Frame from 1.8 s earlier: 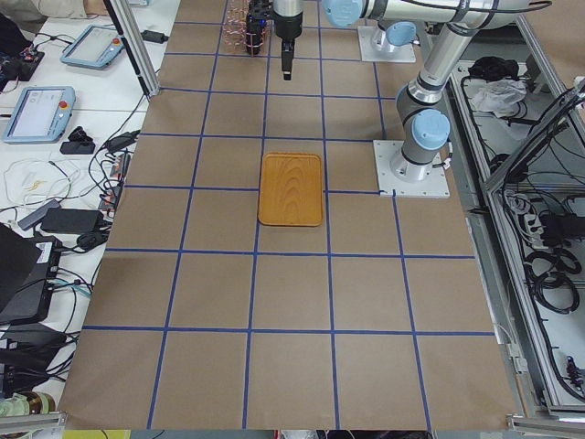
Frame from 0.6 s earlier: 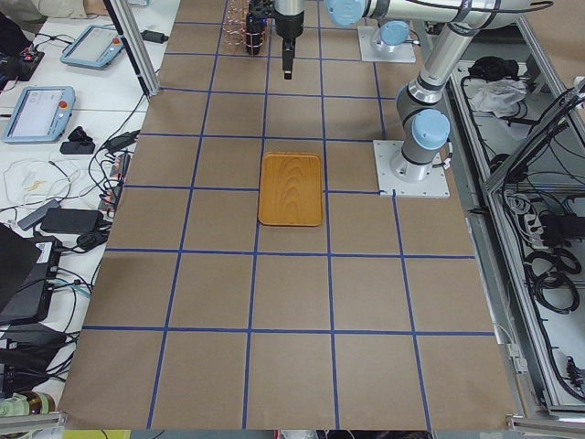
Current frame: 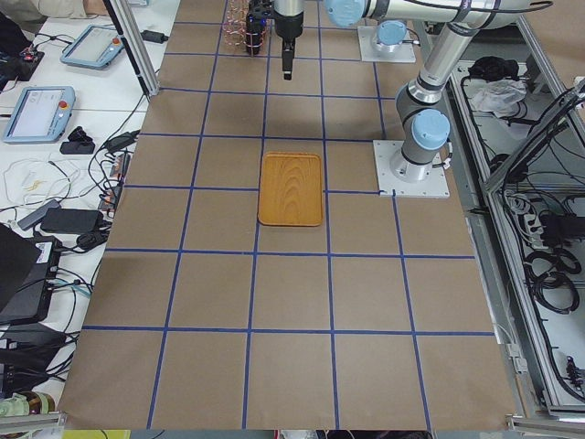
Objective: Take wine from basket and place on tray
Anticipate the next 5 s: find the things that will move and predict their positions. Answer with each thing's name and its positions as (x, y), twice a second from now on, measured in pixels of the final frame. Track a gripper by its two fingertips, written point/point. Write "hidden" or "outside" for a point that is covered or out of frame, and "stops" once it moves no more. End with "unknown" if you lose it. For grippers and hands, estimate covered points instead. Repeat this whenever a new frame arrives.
dark wine bottle: (256, 22) (256, 22) (256, 22) (256, 22) (256, 21) (255, 15) (261, 21) (276, 44) (289, 68) (297, 86) (300, 91)
robot's left gripper: (288, 80)/(290, 62) (288, 80)/(290, 62) (288, 80)/(290, 62) (288, 81)/(290, 62) (288, 81)/(290, 62) (288, 81)/(290, 63) (288, 81)/(289, 63) (287, 82)/(288, 64) (287, 87)/(288, 69) (287, 92)/(288, 74) (287, 95)/(287, 78)
robot's right gripper: outside outside outside outside outside outside outside (284, 9)/(285, 4) (294, 50)/(295, 45) (303, 68)/(305, 62) (304, 73)/(306, 67)

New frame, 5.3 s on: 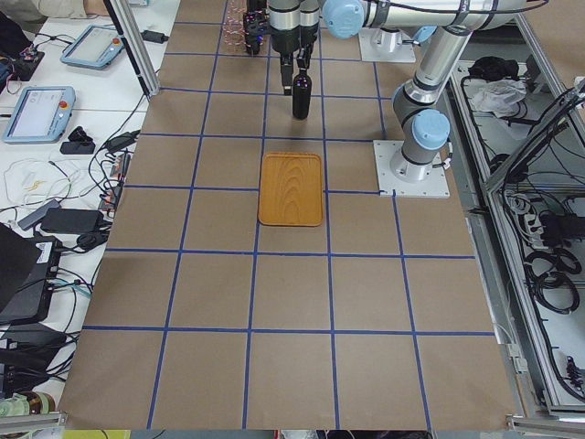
robot's left gripper: (288, 95)/(288, 78) (287, 96)/(287, 78) (286, 96)/(287, 78) (288, 70)/(292, 53) (298, 63)/(303, 46) (296, 77)/(301, 60) (297, 80)/(302, 65) (299, 80)/(303, 67) stops
robot's right gripper: (305, 75)/(307, 70) (302, 77)/(307, 66) (277, 28)/(281, 15) outside outside outside stops

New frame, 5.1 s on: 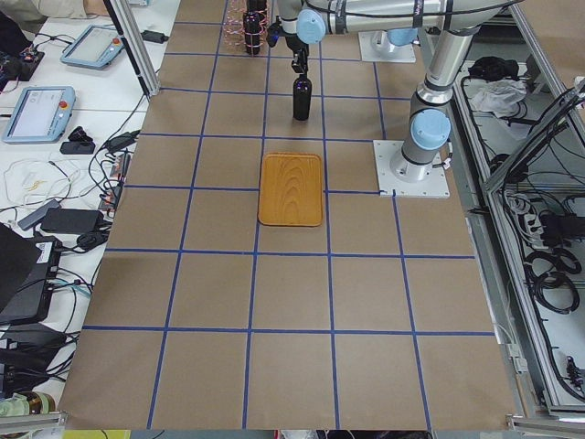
dark wine bottle: (302, 95) (294, 110) (287, 124) (281, 138) (283, 151) (285, 164) (286, 168) stops
robot's left gripper: (303, 80)/(306, 71) (301, 75)/(303, 69) (286, 85)/(288, 79) (284, 123)/(287, 116) (285, 146)/(287, 138) (286, 151)/(288, 143) (284, 154)/(289, 137) (275, 136)/(279, 115) (275, 90)/(276, 71) (284, 67)/(287, 49) (290, 64)/(292, 46)

